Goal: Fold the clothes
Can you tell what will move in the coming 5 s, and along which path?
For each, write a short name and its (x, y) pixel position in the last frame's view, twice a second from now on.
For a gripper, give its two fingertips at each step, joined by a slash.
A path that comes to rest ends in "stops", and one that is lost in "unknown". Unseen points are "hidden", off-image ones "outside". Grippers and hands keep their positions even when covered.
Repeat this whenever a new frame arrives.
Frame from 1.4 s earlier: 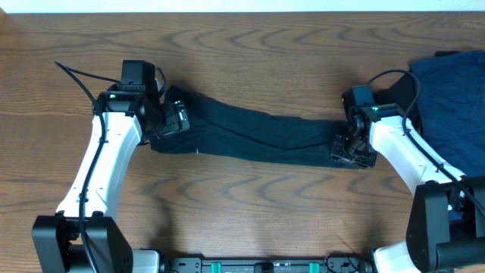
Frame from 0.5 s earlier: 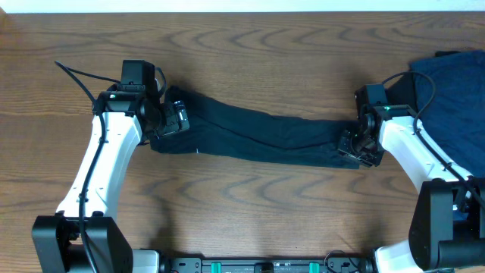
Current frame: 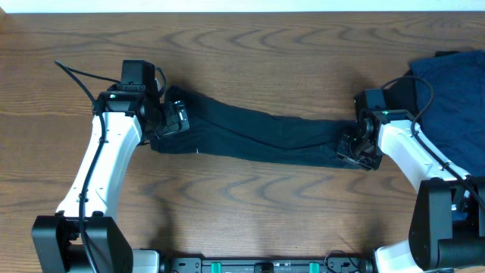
robot's right gripper: (343, 157)/(355, 163) (352, 166)/(352, 166) (354, 167)/(363, 171) (341, 136)/(355, 139) (279, 121)/(284, 120) (267, 143)/(272, 143) (264, 149)/(271, 148) (251, 159)/(260, 157) (260, 133)/(260, 133) (254, 139)/(254, 139) (258, 135)/(258, 135)

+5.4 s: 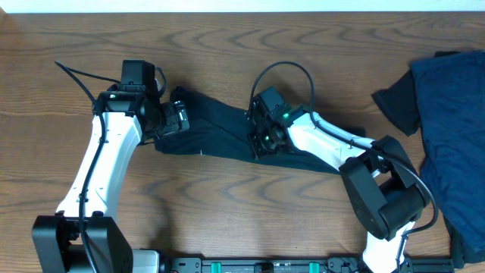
robot's right gripper: (255, 152)/(255, 152) (251, 158)/(251, 158) (238, 129)/(239, 129) (230, 145)/(230, 145) (242, 137)/(248, 135) (338, 136)/(355, 138) (341, 152)/(358, 156) (343, 156)/(357, 160) (343, 154)/(357, 158) (359, 152)/(359, 152) (382, 134)/(382, 134)

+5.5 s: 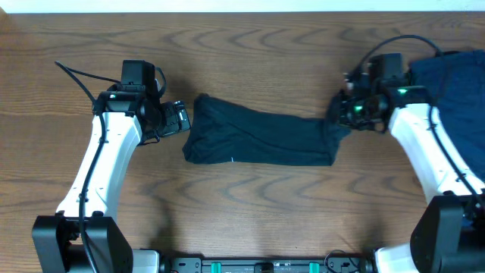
dark teal garment: (262, 136) (252, 136) stops
robot's right gripper: (328, 117)/(328, 117) (293, 128)/(293, 128) (279, 129)/(279, 129) (260, 129)/(274, 130) (285, 130)/(285, 130) (275, 148)/(275, 148) (271, 148)/(272, 148) (303, 129)/(315, 131) (313, 137)/(328, 138) (311, 137)/(321, 138) (312, 138)/(324, 139)

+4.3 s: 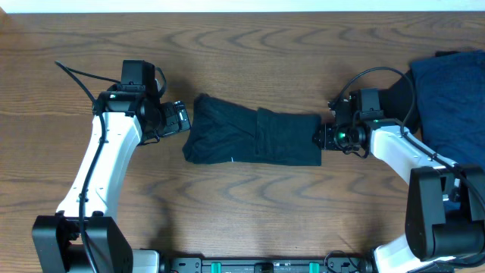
dark teal garment: (249, 136) (249, 136) (249, 136) (249, 136) (249, 136) (267, 136) (297, 136) (288, 131) (274, 132) (268, 133) (266, 135)
robot's right gripper: (314, 138)/(325, 139) (310, 138)/(320, 139) (316, 138)/(324, 139) (316, 138)/(324, 140) (313, 139)/(322, 141) (324, 142)/(324, 142) (363, 135)/(363, 135) (333, 109)/(333, 109) (285, 114)/(285, 114) (250, 125)/(250, 125) (234, 122)/(245, 120)

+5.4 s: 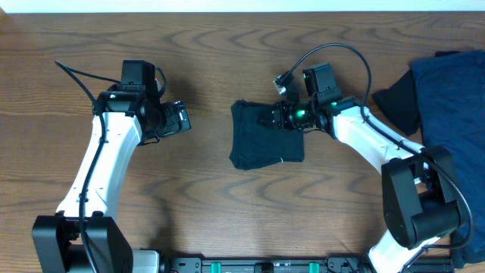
robot's right gripper: (258, 121)/(258, 121) (250, 144)/(250, 144) (248, 138)/(248, 138) (271, 112)/(271, 112) (274, 113)/(274, 113) (269, 92)/(269, 92) (247, 112)/(247, 112) (233, 107)/(235, 106) (295, 90)/(314, 88) (329, 107)/(363, 113) (329, 107)/(363, 113)

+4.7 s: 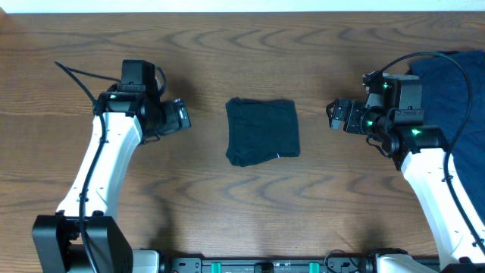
dark teal garment: (262, 131) (262, 131) (262, 131) (262, 131) (247, 127) (232, 123) (217, 118) (214, 123) stops
robot's left gripper: (149, 130)/(183, 119) (167, 124)/(201, 114) (217, 131)/(251, 127) (221, 140)/(247, 137) (233, 139)/(236, 138) (231, 129)/(231, 129) (192, 111)/(193, 110) (184, 128)/(196, 124) (173, 136)/(203, 126) (176, 147)/(206, 135) (181, 150)/(203, 139)

